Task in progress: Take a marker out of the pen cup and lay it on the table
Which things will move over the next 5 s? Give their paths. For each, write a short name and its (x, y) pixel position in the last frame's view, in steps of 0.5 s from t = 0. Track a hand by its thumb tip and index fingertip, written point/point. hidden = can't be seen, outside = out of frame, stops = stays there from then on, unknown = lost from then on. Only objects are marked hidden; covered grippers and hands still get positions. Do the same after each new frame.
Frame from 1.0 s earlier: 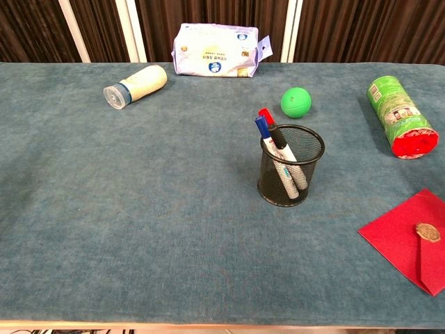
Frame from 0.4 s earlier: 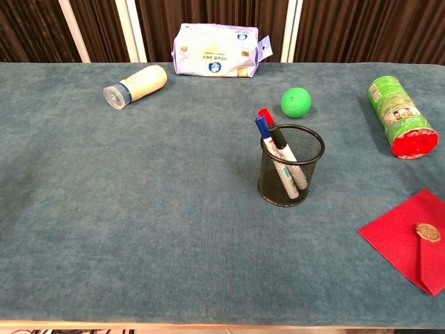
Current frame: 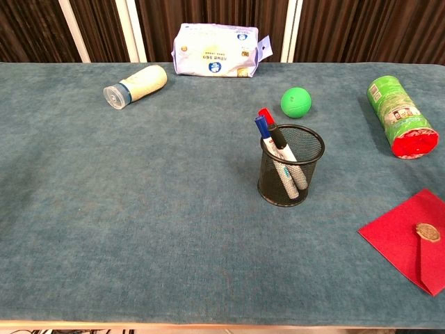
white marker with black cap: (288, 157) (288, 157) (288, 157) (288, 157) (288, 157) (288, 157) (288, 157) (288, 158) (289, 150) (326, 99) (404, 80)
right robot hand: outside outside (380, 123)/(348, 90) (328, 129)/(305, 107) (298, 129)/(281, 112) (288, 138)/(274, 124) (283, 142)/(271, 131) (279, 143)/(272, 134) (280, 128)/(277, 122) (286, 109)/(284, 102) outside

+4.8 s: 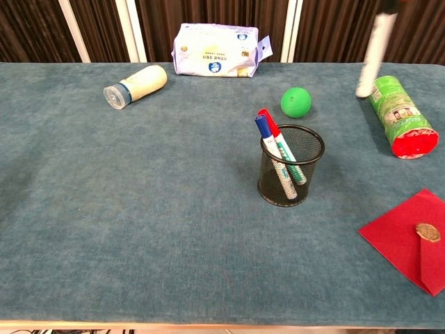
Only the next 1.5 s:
white marker with black cap: (378, 45) (444, 134) (416, 149) (369, 180)
right robot hand: outside outside (430, 130)/(414, 108) (437, 109)/(406, 28)

